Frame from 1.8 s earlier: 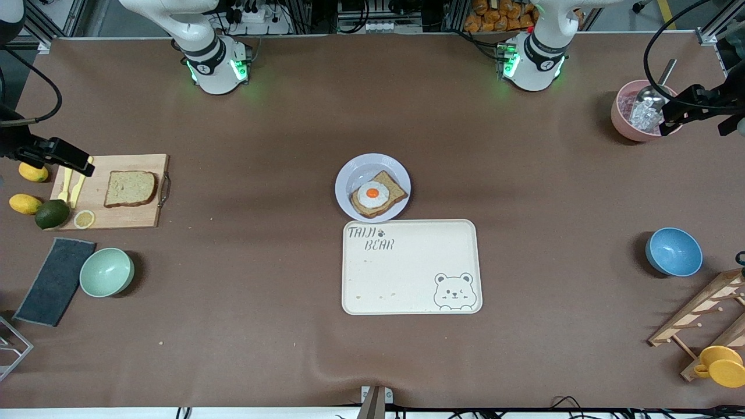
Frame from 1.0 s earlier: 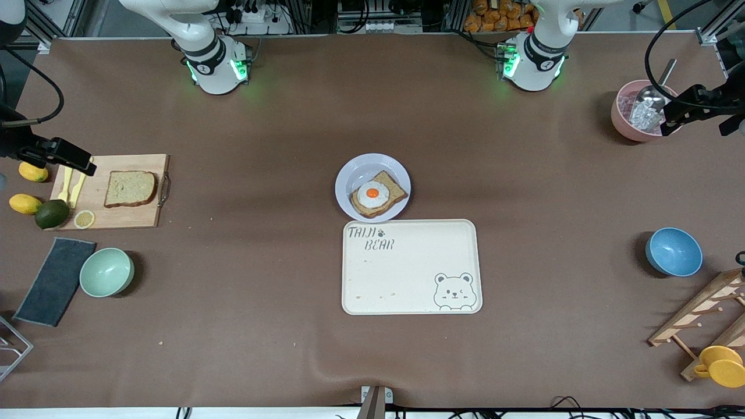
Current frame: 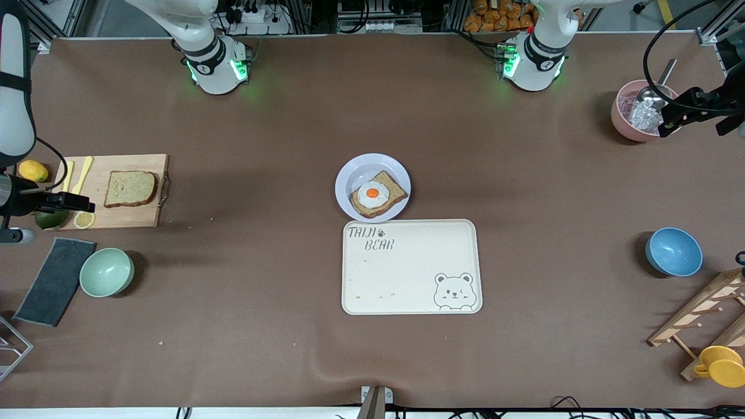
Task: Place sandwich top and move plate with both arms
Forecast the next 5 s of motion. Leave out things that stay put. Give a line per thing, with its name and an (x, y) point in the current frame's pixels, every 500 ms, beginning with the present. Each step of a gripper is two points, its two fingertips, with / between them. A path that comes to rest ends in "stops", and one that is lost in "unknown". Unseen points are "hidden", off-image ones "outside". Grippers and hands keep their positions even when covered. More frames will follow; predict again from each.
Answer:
plain bread slice: (130, 189) (130, 189) (130, 189) (130, 189) (130, 189) (131, 189) (135, 188) (142, 186) (179, 188) (230, 190) (287, 190)
robot's right gripper: (55, 209)/(92, 208) (66, 210)/(98, 205) (70, 208)/(99, 204) (87, 197)/(103, 195) (100, 190)/(112, 189) (108, 189)/(111, 189) (111, 188)/(112, 188) (116, 186)/(116, 186) (149, 188)/(149, 188) (204, 190)/(205, 190) (270, 193)/(270, 193)

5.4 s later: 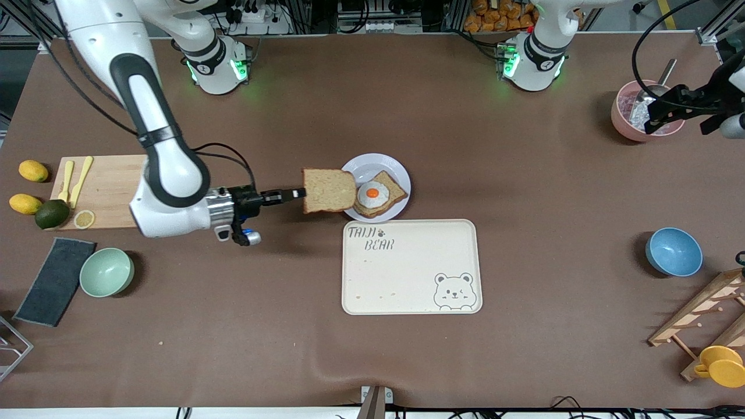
plain bread slice: (329, 191) (358, 192) (378, 190) stops
robot's left gripper: (648, 130)/(700, 130) (590, 136)/(625, 141) (532, 154)/(555, 158) (482, 167)/(501, 171) (460, 178)/(477, 179) (450, 191)/(460, 194) (440, 194)/(446, 196) (427, 197)/(432, 200) (422, 200)/(426, 204) (417, 202)/(421, 207) (412, 204)/(416, 209)
robot's right gripper: (304, 190)/(304, 190) (348, 189)/(348, 189) (357, 187)/(357, 187) (354, 188)/(360, 188) (334, 197)/(354, 199) (272, 210)/(297, 211) (199, 221)/(226, 220) (129, 233)/(162, 227) (62, 218)/(99, 208) (38, 192)/(84, 183) (23, 182)/(71, 174)

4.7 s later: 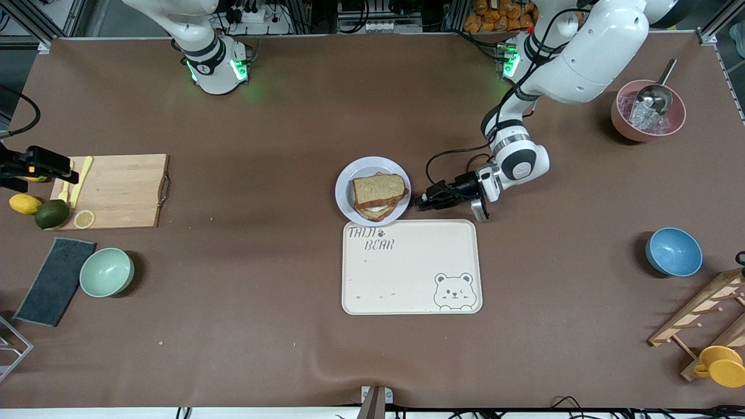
plain bread slice: (378, 191) (378, 191) (378, 191) (378, 191) (378, 191) (378, 191) (377, 192) (373, 192) (367, 192) (363, 190) (359, 189)
white round plate: (372, 191) (372, 191) (372, 191) (372, 191) (372, 191) (372, 191) (371, 192) (368, 192) (363, 193) (359, 193) (355, 191)
bread slice with fried egg: (378, 198) (378, 198) (378, 198) (378, 198) (378, 198) (378, 199) (378, 200) (374, 201) (368, 201) (364, 200) (361, 198)
robot's left gripper: (416, 203)/(420, 208) (411, 204)/(414, 209) (400, 204)/(404, 208) (399, 205)/(402, 207) (400, 206)/(401, 207) (400, 206)/(401, 207) (400, 206)/(401, 207) (398, 208)/(398, 208) (390, 205)/(391, 205) (388, 204)/(388, 205) (383, 203)/(384, 203)
robot's right gripper: (30, 187)/(77, 179) (23, 179)/(71, 171) (37, 177)/(84, 169) (43, 178)/(91, 170) (52, 173)/(99, 169) (53, 169)/(100, 165) stops

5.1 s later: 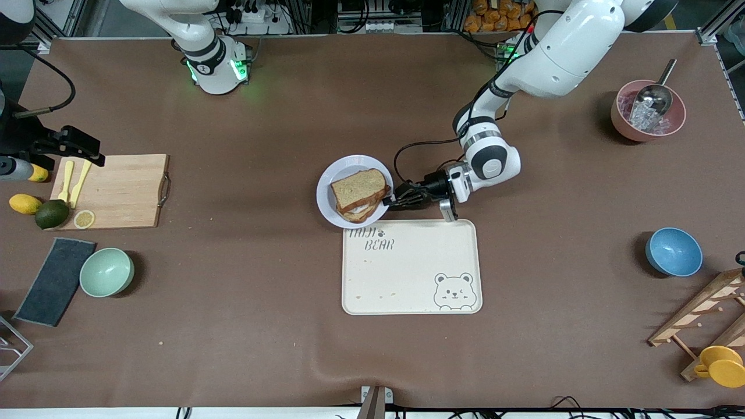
plain bread slice: (359, 189) (362, 196) (366, 200) (374, 208) (388, 221) (397, 231) (407, 241) (418, 247) (431, 251) stops
white round plate: (355, 191) (358, 198) (360, 203) (368, 211) (381, 224) (390, 234) (399, 243) (410, 249) (424, 252) stops
bread slice with fried egg: (361, 198) (365, 205) (367, 211) (375, 219) (389, 232) (398, 242) (407, 251) (418, 257) (431, 261) stops
robot's left gripper: (383, 203)/(384, 204) (388, 209)/(389, 210) (394, 214)/(394, 215) (402, 221)/(402, 222) (418, 233)/(419, 234) (425, 241)/(425, 242) (438, 251)/(438, 252) (446, 255)/(446, 256) (461, 260)/(461, 260) stops

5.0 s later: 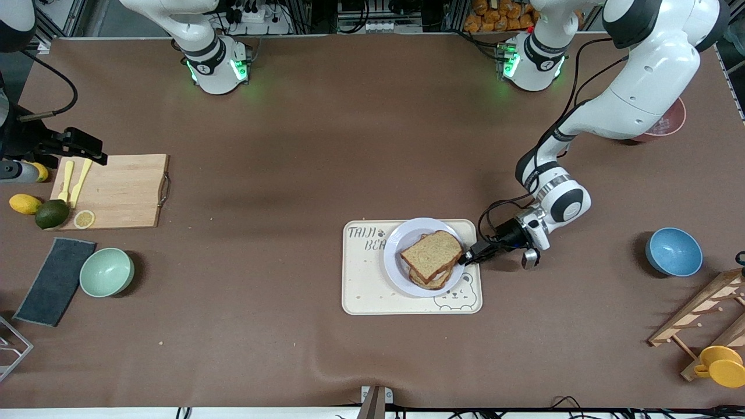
robot's left gripper: (459, 263)/(460, 266) (470, 265)/(471, 268) (477, 267)/(478, 270) (492, 276)/(494, 278) (510, 288)/(511, 288) (510, 296)/(512, 293) (504, 285)/(510, 283) (531, 249)/(543, 249) (546, 229)/(574, 232) (554, 228)/(590, 235) (562, 227)/(605, 236)

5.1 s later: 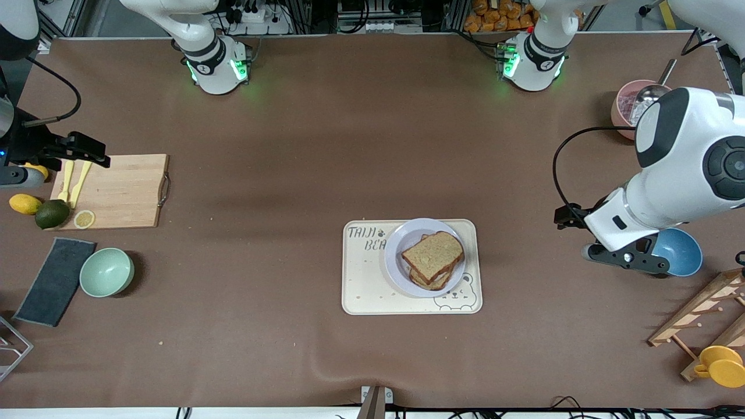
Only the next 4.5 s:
robot's left gripper: (561, 225)/(604, 234) (581, 206)/(630, 214) (604, 165)/(659, 166) (628, 164)/(682, 161) (643, 154)/(698, 149) (661, 139)/(715, 131) (666, 143)/(719, 136) (677, 145)/(730, 139) (671, 147)/(725, 141) (653, 145)/(706, 142)

